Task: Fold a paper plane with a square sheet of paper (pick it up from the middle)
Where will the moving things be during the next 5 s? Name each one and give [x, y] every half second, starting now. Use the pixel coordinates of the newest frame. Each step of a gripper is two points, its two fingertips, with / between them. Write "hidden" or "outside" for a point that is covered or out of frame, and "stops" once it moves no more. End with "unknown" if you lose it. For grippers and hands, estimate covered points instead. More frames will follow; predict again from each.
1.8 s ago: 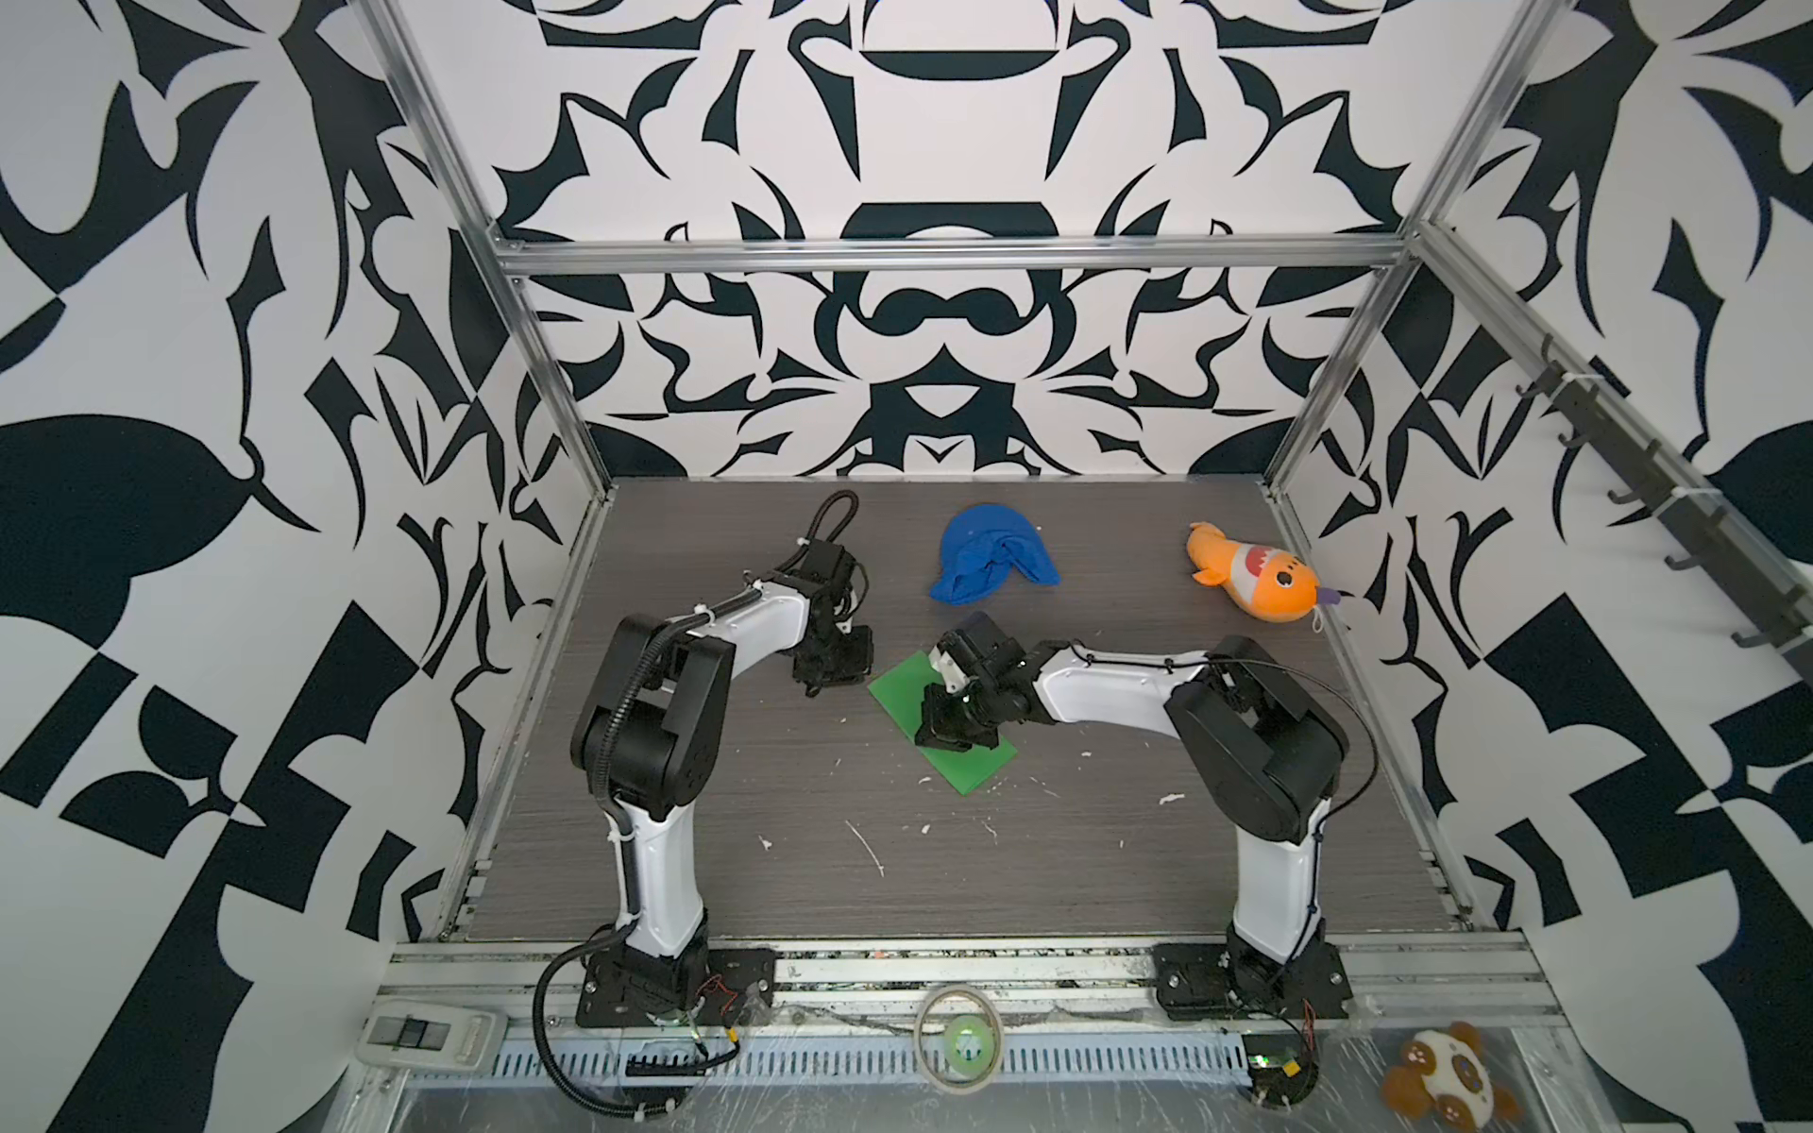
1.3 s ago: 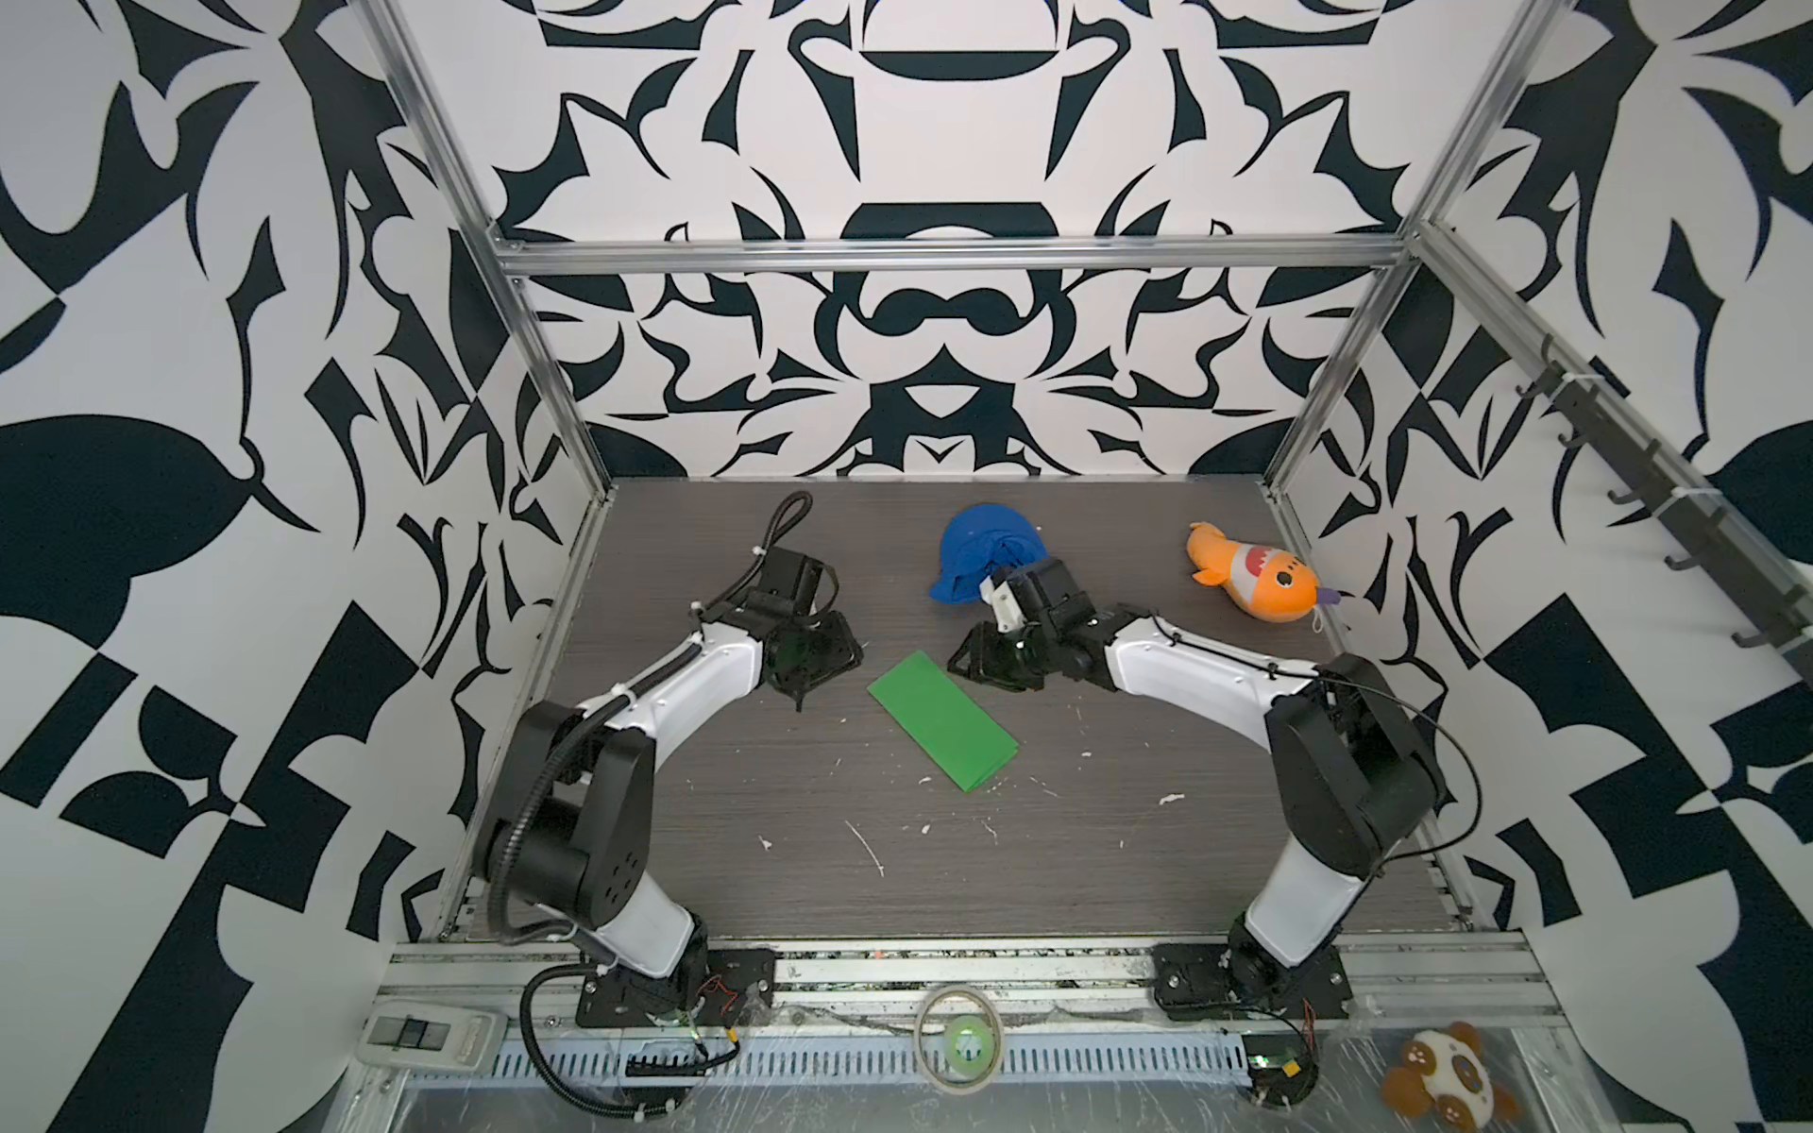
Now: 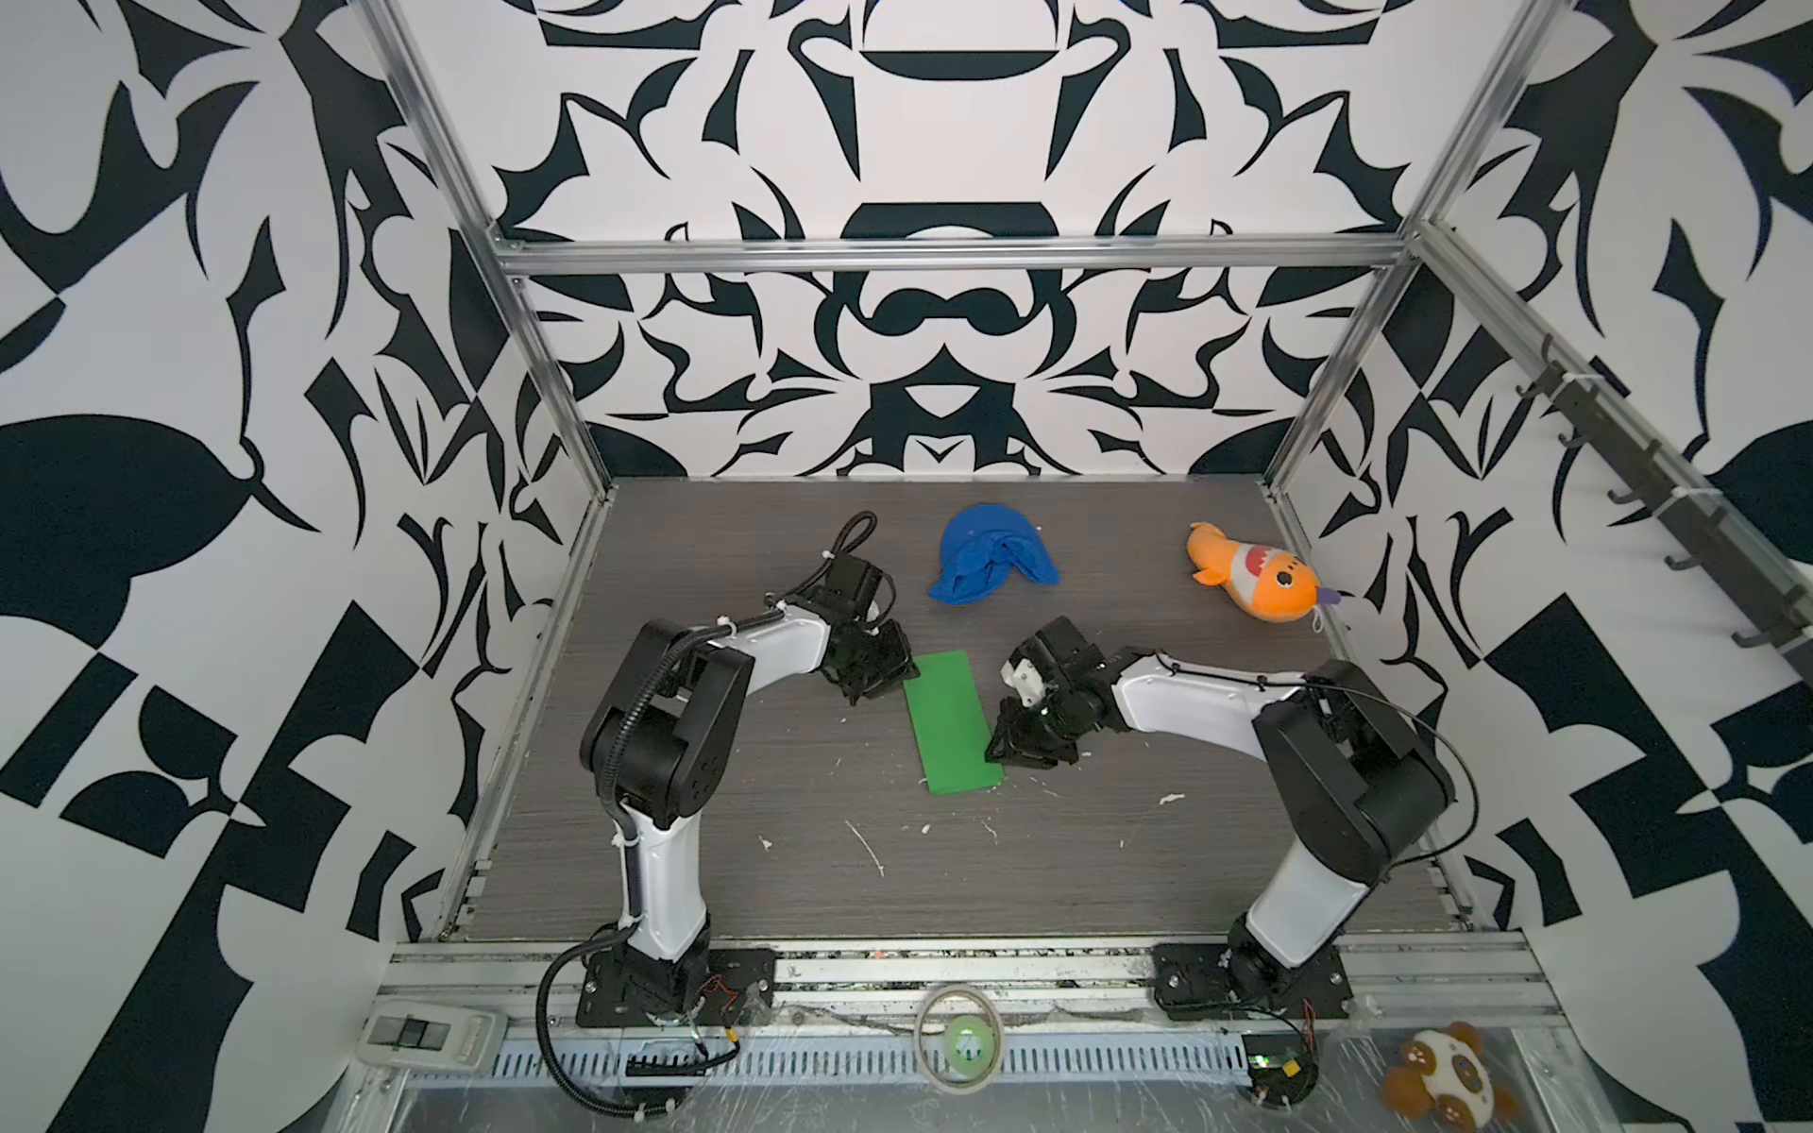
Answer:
robot's left gripper: [903, 681]/[918, 671] [914, 701]/[926, 693] [924, 730]/[932, 724] stops
robot's right gripper: [988, 757]/[1001, 759] [990, 749]/[1005, 754] [984, 760]/[1003, 766] [982, 764]/[999, 770] [981, 773]/[997, 779] [976, 767]/[990, 775] [969, 743]/[983, 753] [980, 766]/[991, 775] [981, 762]/[988, 768] [984, 773]/[984, 774] [1004, 796]/[1004, 796]

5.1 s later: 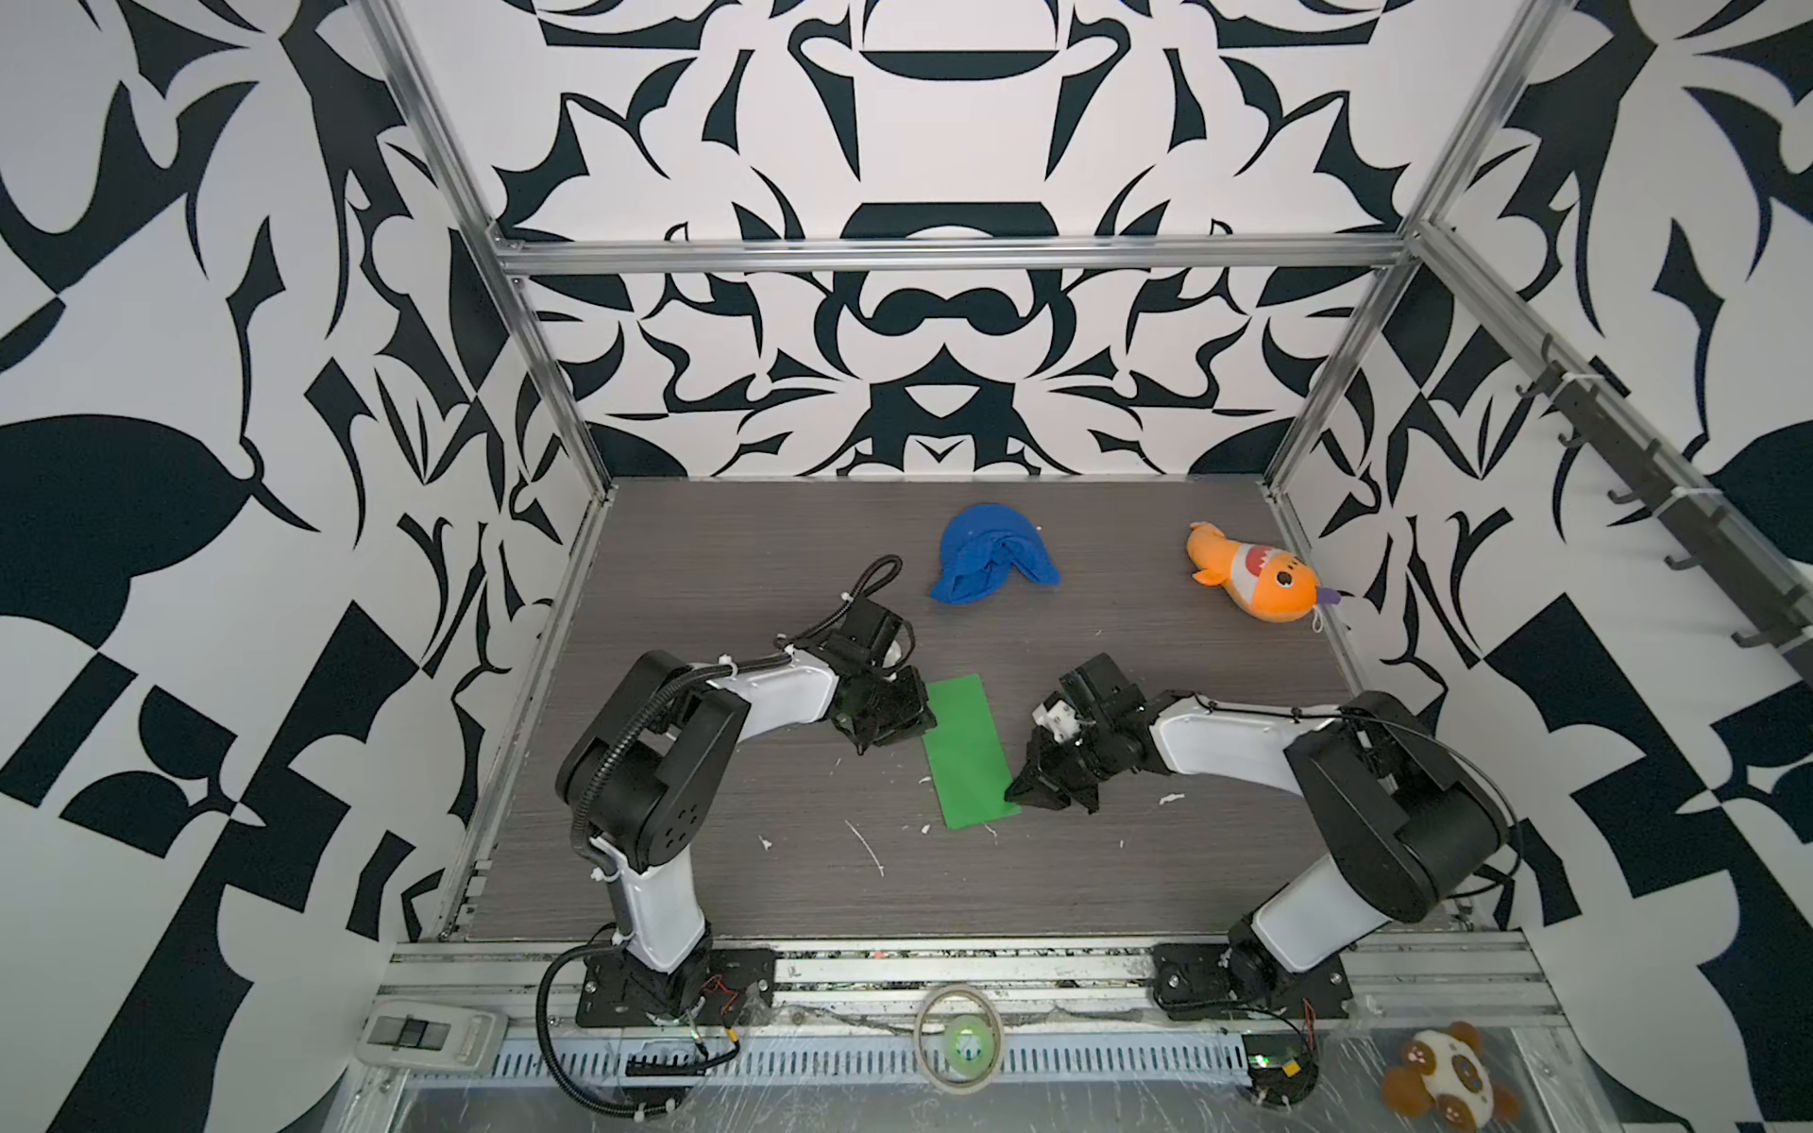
robot's right gripper: [1008, 798]/[1008, 798] [999, 780]/[999, 780] [976, 759]/[976, 759] stops

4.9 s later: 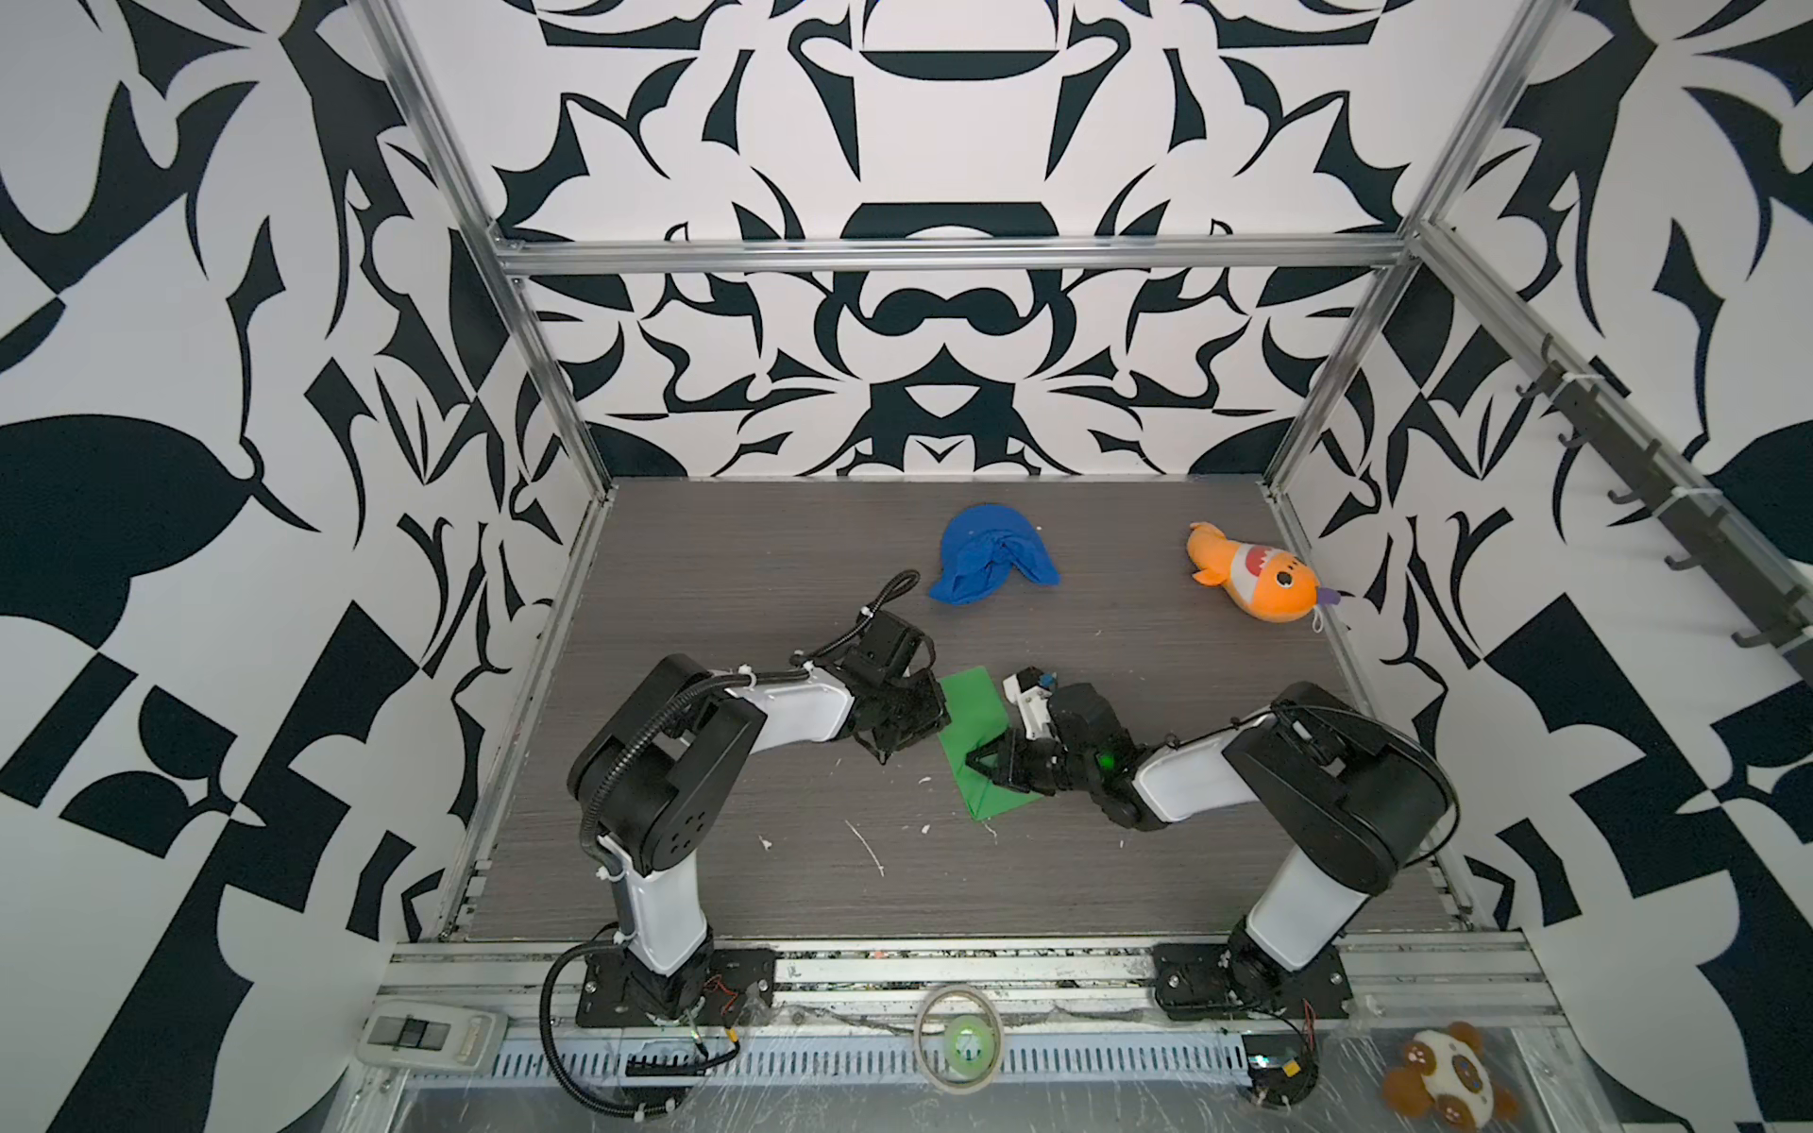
robot's left gripper: [942, 726]/[950, 721] [943, 726]/[950, 721] [943, 726]/[951, 721] [944, 725]/[951, 721] [944, 725]/[952, 720] [933, 725]/[946, 717] [892, 724]/[916, 709] [941, 733]/[949, 729] [958, 751]/[961, 750] [955, 751]/[960, 749] [949, 730]/[955, 728]

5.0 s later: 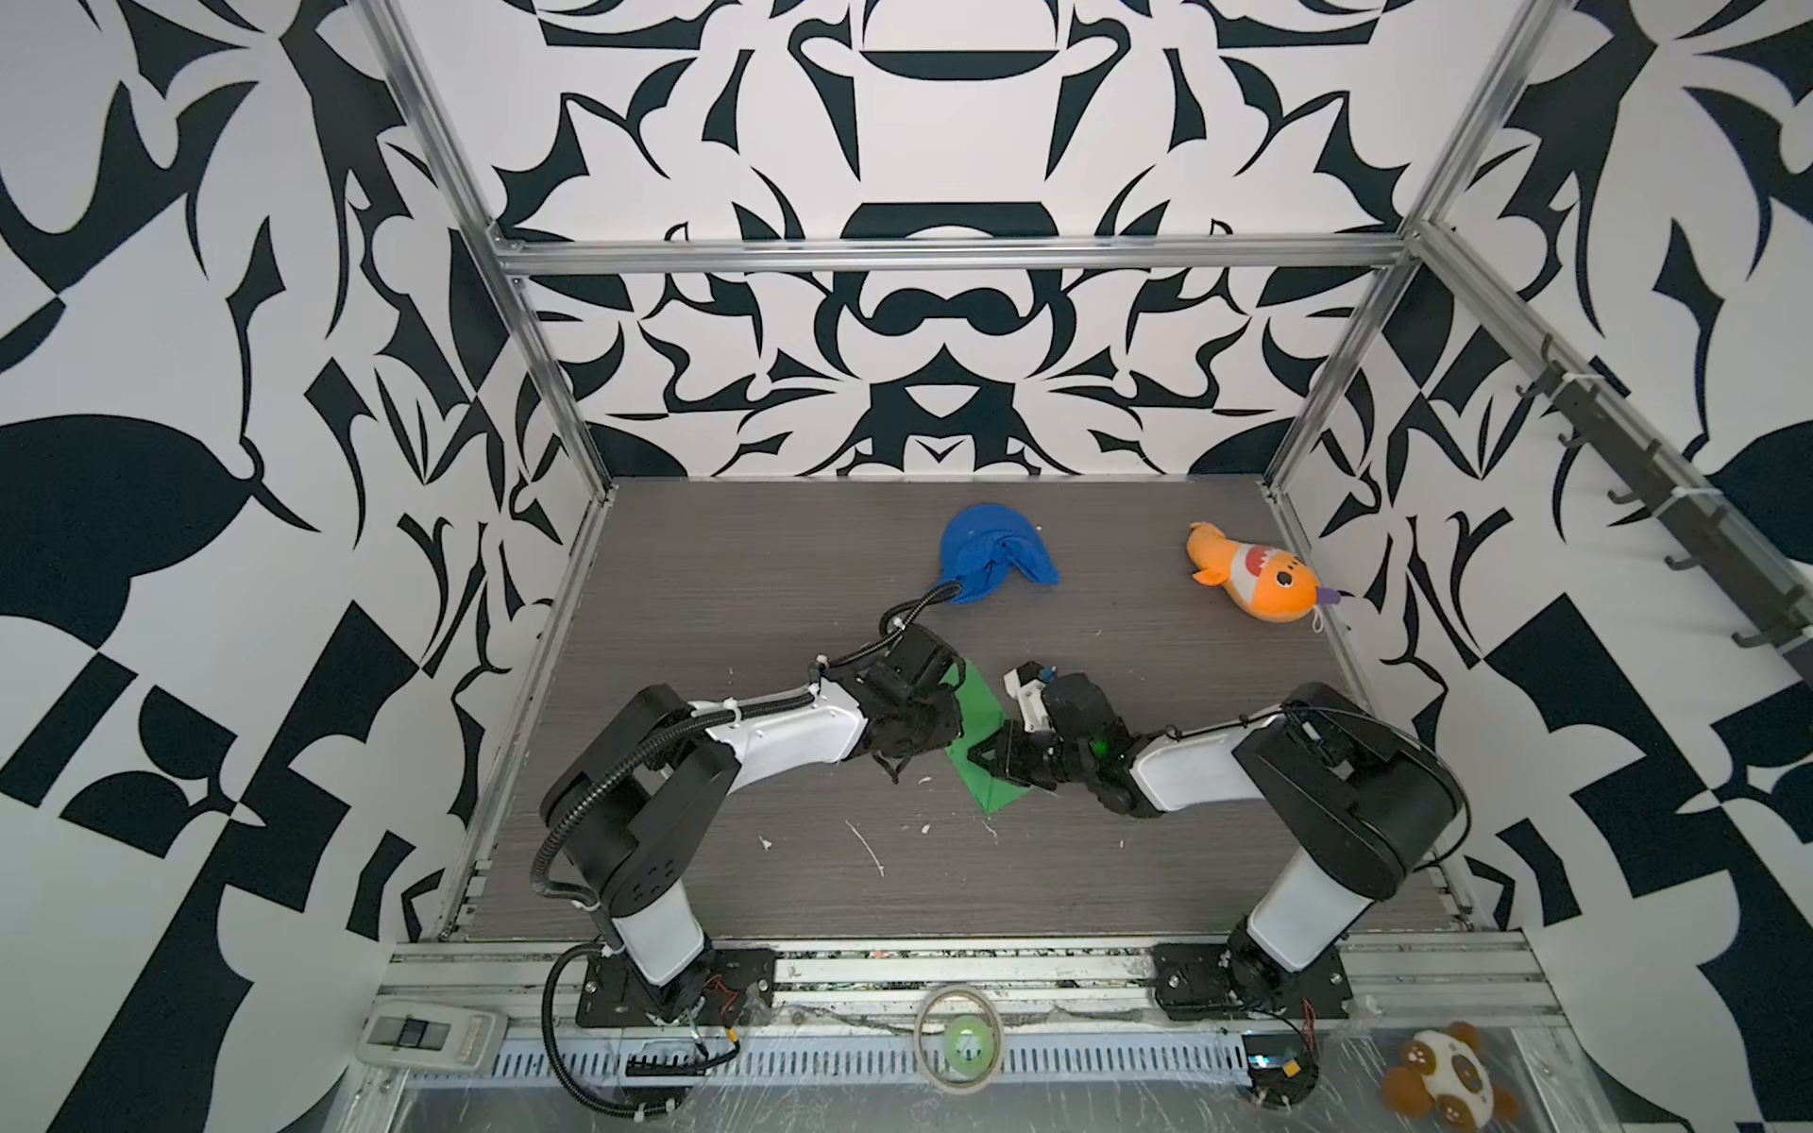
robot's right gripper: [971, 756]/[971, 756] [971, 756]/[971, 756] [971, 756]/[971, 756] [971, 756]/[971, 756] [975, 758]/[975, 758] [982, 787]/[982, 787] [983, 798]/[983, 798] [986, 798]/[987, 798] [985, 753]/[985, 754] [996, 760]/[996, 760] [985, 731]/[986, 731]

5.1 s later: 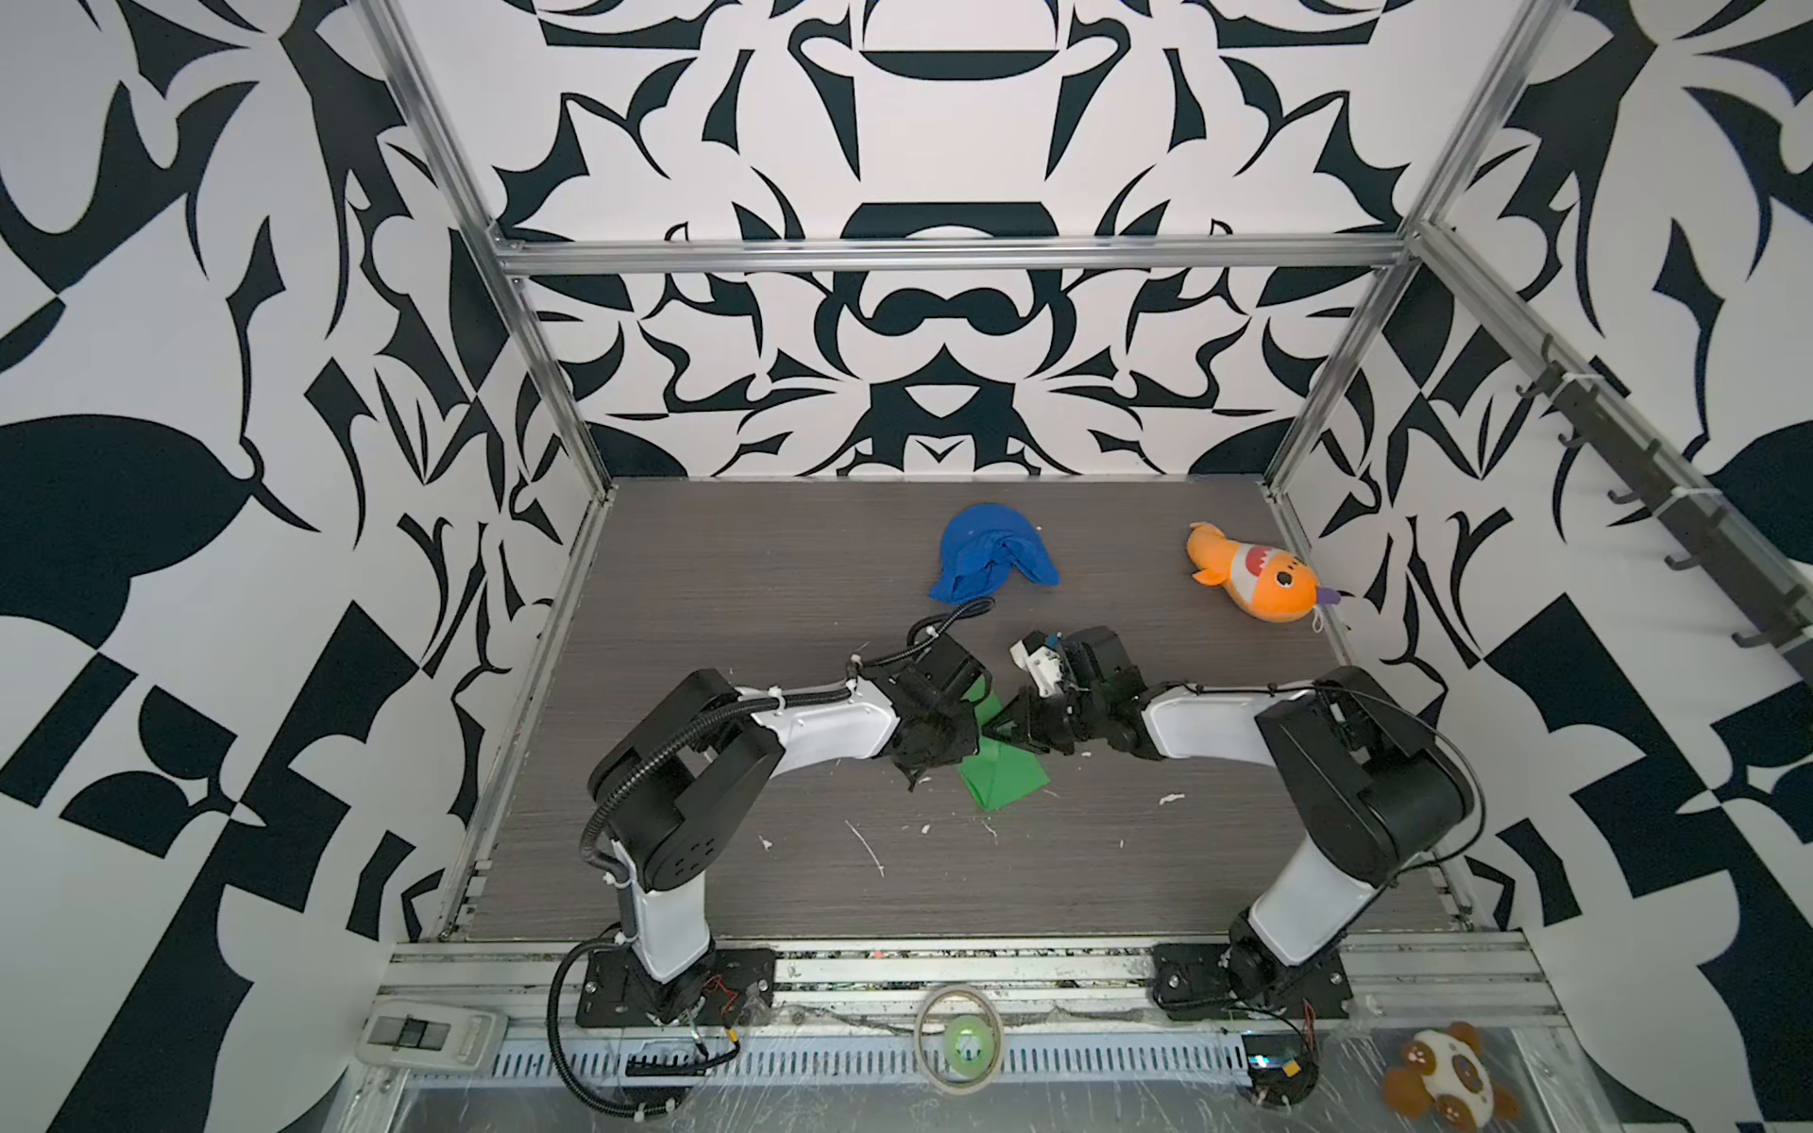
green paper sheet: [983, 736] [983, 736] [983, 736] [983, 736] [983, 736] [983, 736] [983, 736] [983, 736] [984, 737] [992, 742] [1022, 739]
robot's left gripper: [958, 747]/[959, 747] [958, 747]/[959, 746] [958, 747]/[959, 746] [958, 747]/[959, 746] [958, 747]/[959, 746] [958, 746]/[959, 746] [958, 747]/[959, 746] [958, 747]/[959, 746] [958, 746]/[959, 746] [959, 730]/[970, 728] [1016, 779]/[1024, 777]
robot's right gripper: [986, 731]/[986, 731] [1010, 728]/[1010, 728] [1002, 723]/[1002, 723] [1022, 716]/[1022, 716] [983, 752]/[983, 752] [991, 784]/[991, 784] [978, 793]/[978, 793] [991, 786]/[991, 786] [984, 734]/[984, 734] [1009, 742]/[1009, 742] [1034, 746]/[1034, 746]

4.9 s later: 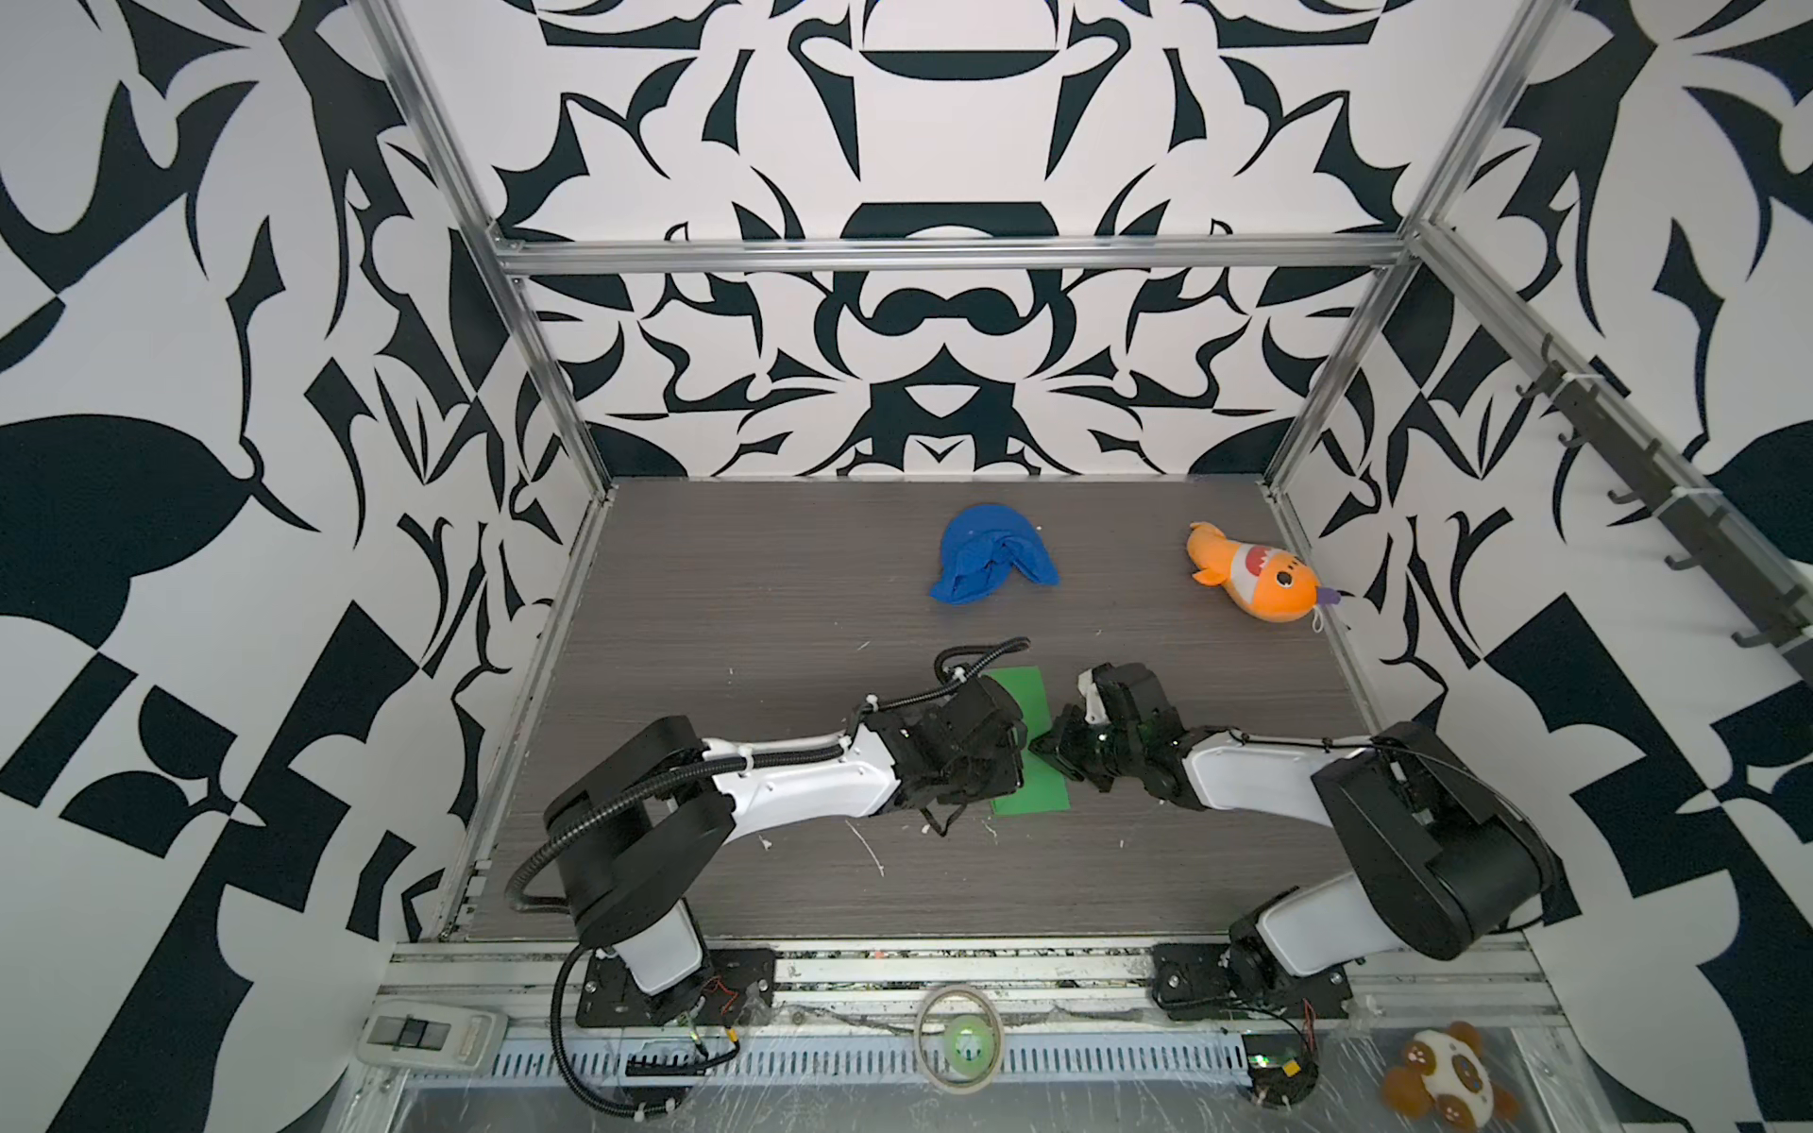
robot's left gripper: [1007, 770]/[1019, 767] [1007, 790]/[1008, 790] [995, 795]/[995, 795] stops
robot's right gripper: [1034, 746]/[1034, 746] [1033, 744]/[1033, 744] [1031, 742]/[1031, 742] [1010, 749]/[1010, 749] [1001, 780]/[1001, 780] [1018, 766]/[1018, 766] [1057, 724]/[1057, 724] [1025, 757]/[1025, 757] [1067, 726]/[1067, 726] [1022, 751]/[1022, 751] [1023, 760]/[1023, 760]

